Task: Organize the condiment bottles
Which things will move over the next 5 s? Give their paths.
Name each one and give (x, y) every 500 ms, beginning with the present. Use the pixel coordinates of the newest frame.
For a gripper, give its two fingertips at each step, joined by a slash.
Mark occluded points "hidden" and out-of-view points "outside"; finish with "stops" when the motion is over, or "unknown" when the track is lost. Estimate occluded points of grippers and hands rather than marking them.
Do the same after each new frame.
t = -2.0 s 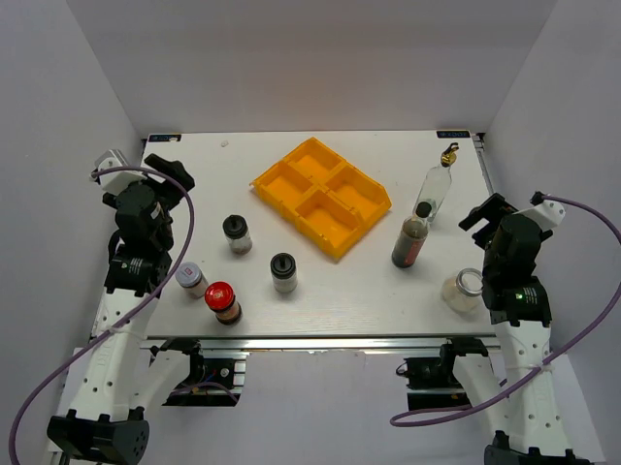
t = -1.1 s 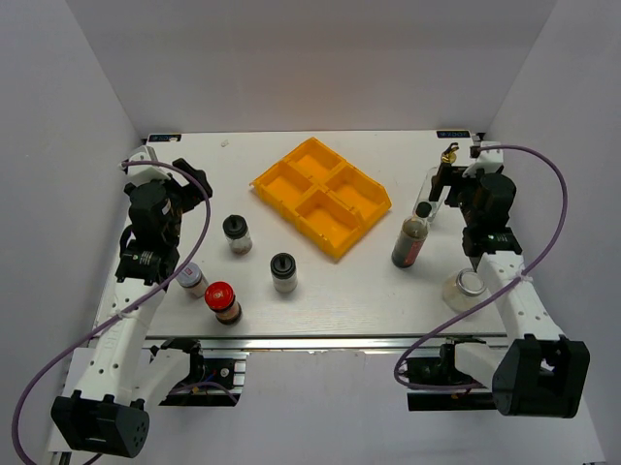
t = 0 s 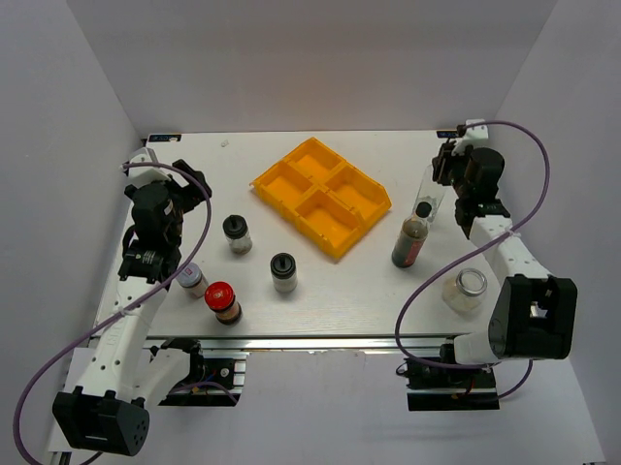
clear glass bottle with gold spout: (433, 188) (417, 117) (335, 116) (323, 146) stops
dark sauce bottle with red label: (411, 237) (411, 237) (411, 237) (411, 237) (411, 237) (411, 237) (411, 237) (411, 237) (411, 237) (401, 234) (336, 184)
robot's left gripper: (168, 187)/(200, 173) (169, 191)/(199, 176) (174, 193)/(203, 178) (176, 195)/(205, 179) (180, 196)/(210, 181) (215, 181)/(243, 177) (344, 204)/(367, 226) (397, 202)/(421, 228) (417, 202)/(435, 221) (409, 204)/(420, 213) (304, 119)/(320, 123)
robot's right gripper: (436, 158)/(447, 157) (415, 84)/(427, 80) (327, 88)/(336, 83) (316, 128)/(325, 124) (312, 134)/(334, 122) (339, 102)/(370, 94) (494, 149)/(526, 170) (489, 181)/(519, 201) stops

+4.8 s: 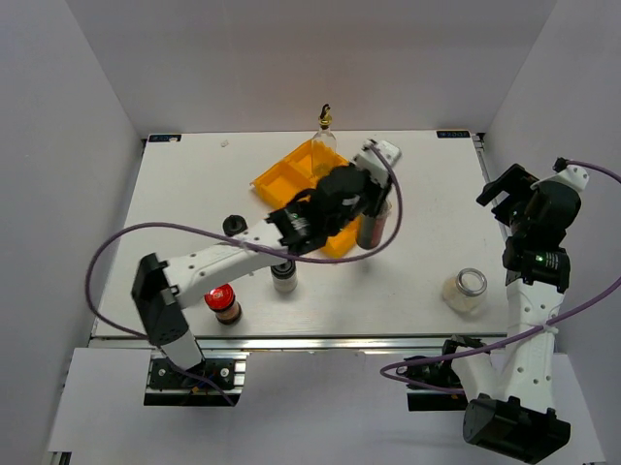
dark sauce bottle with red label: (375, 216) (298, 151) (267, 117) (284, 118) (297, 131) (305, 140) stops
robot's left gripper: (376, 176)/(389, 184) (249, 95)/(265, 95) (244, 76)/(256, 74) (269, 83)/(281, 81) (287, 100)/(298, 100) (296, 108)/(316, 111) (284, 95)/(314, 99) (227, 102)/(264, 96) (194, 209)/(225, 193) (189, 221)/(219, 203) (190, 224)/(220, 206)
robot's right gripper: (489, 185)/(519, 203) (493, 185)/(524, 204) (501, 186)/(532, 207) (503, 186)/(533, 207) (500, 189)/(530, 210) (499, 189)/(529, 211) (489, 192)/(520, 212) (439, 200)/(470, 208) (343, 257)/(369, 241) (285, 285)/(301, 258) (270, 271)/(284, 253)

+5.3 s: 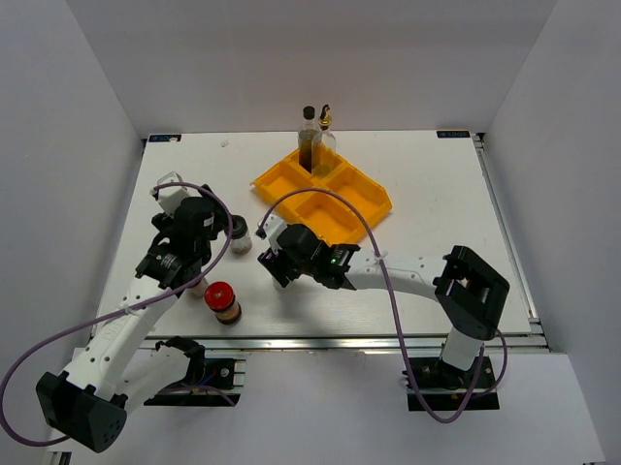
black-capped shaker with white powder: (282, 271) (283, 236) (286, 180) hidden (287, 187) stops
black-capped shaker with speckled seasoning: (237, 234) (237, 234) (237, 234) (237, 234) (237, 234) (237, 234) (237, 234) (238, 234) (243, 221) (254, 167) (272, 172)
robot's left gripper: (189, 224)/(219, 206) (191, 227)/(221, 210) (193, 227)/(223, 211) (201, 230)/(231, 215) (210, 224)/(240, 210) (212, 227)/(243, 214) (218, 229)/(247, 218) (223, 230)/(248, 219) (226, 220)/(248, 211) (240, 155)/(262, 147) (260, 161)/(281, 156)
robot's right gripper: (271, 271)/(286, 253) (265, 217)/(283, 200) (277, 182)/(295, 170) (280, 185)/(298, 174) (278, 190)/(302, 176) (295, 185)/(323, 173) (360, 223)/(392, 222) (376, 227)/(407, 230) (377, 227)/(409, 231) stops

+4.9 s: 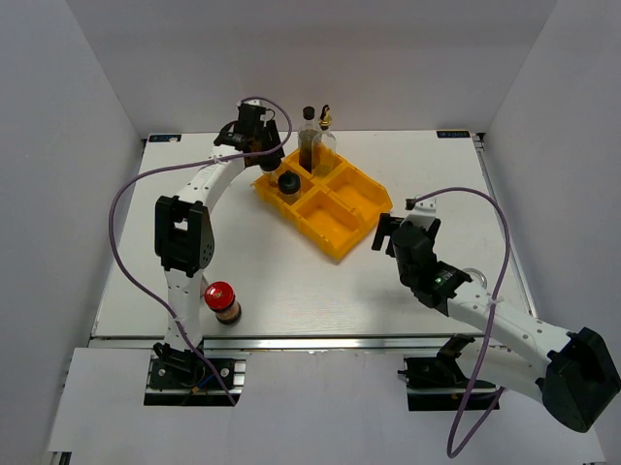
glass jar with silver rim: (464, 290) (464, 290) (464, 290) hidden hidden hidden (463, 290) (461, 289) (438, 261) (374, 228) (329, 233)
robot's left gripper: (259, 160)/(279, 155) (263, 167)/(284, 163) (258, 167)/(286, 163) (226, 178)/(256, 169) (200, 224)/(228, 209) (187, 222)/(215, 204) (186, 223)/(215, 205) (186, 224)/(215, 205) stops
robot's right gripper: (381, 227)/(413, 230) (382, 227)/(414, 231) (385, 228)/(416, 232) (412, 240)/(444, 250) (453, 259)/(484, 280) (463, 260)/(491, 282) (460, 266)/(487, 287) (460, 271)/(483, 289) (437, 247)/(461, 261) (365, 216)/(389, 212) (320, 228)/(333, 207)

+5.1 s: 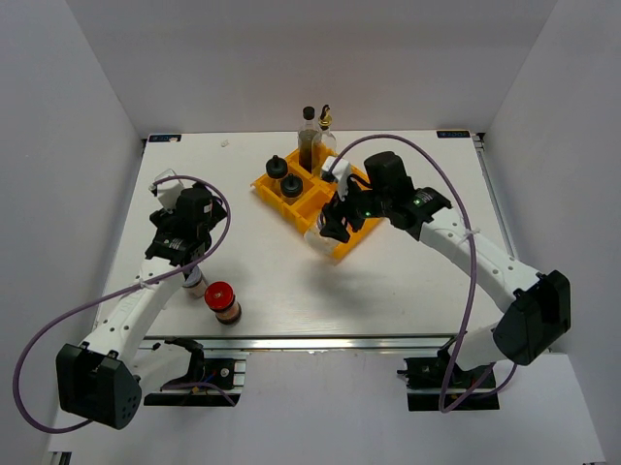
glass jar with silver rim: (324, 233) (342, 202) (357, 174) (355, 181) (353, 188) stops
red-lidded sauce jar: (223, 302) (223, 302) (223, 302) (223, 302) (223, 302) (223, 302) (223, 302) (223, 302) (223, 302) (226, 298) (256, 255)
robot's left gripper: (182, 224)/(210, 205) (182, 225)/(210, 206) (182, 224)/(210, 204) (183, 223)/(211, 204) (183, 223)/(211, 203) (185, 223)/(213, 205) (194, 238)/(221, 219) (198, 272)/(230, 259) (209, 304)/(241, 294) (212, 304)/(239, 296) (247, 252)/(273, 246)
robot's right gripper: (320, 231)/(331, 209) (339, 190)/(365, 187) (353, 158)/(377, 170) (355, 169)/(377, 181) (350, 177)/(370, 188) (345, 172)/(369, 185) (360, 162)/(388, 176) (374, 195)/(403, 206) (386, 208)/(414, 221) (390, 213)/(418, 227) (405, 217)/(433, 232)

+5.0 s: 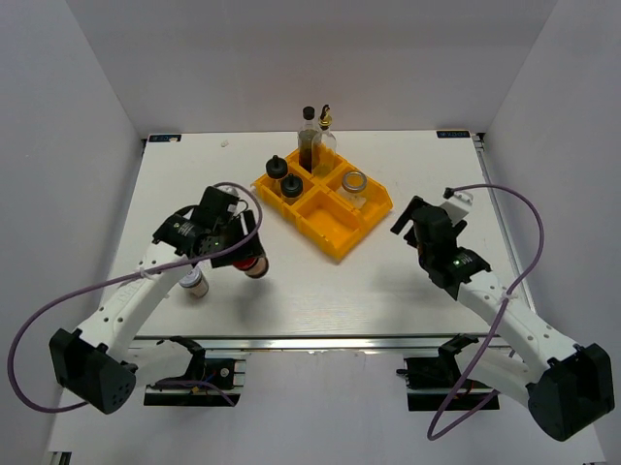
red-lidded sauce jar: (249, 260) (306, 216) (324, 204) (323, 205) (319, 207) stops
small white-lidded spice jar: (192, 280) (192, 280) hidden (192, 280) (192, 280) hidden (192, 280) (192, 280) (193, 280) (196, 279) (228, 252)
robot's left gripper: (237, 261)/(264, 254) (296, 206)/(323, 202) (317, 196)/(342, 194) (310, 199)/(336, 197) (307, 204)/(332, 203) (305, 201)/(335, 199) (281, 193)/(314, 188) (191, 271)/(220, 252) (174, 284)/(198, 261) (178, 285)/(197, 267) (228, 241)/(250, 232)
robot's right gripper: (402, 217)/(430, 231) (420, 222)/(447, 238) (423, 222)/(449, 239) (422, 226)/(448, 242) stops

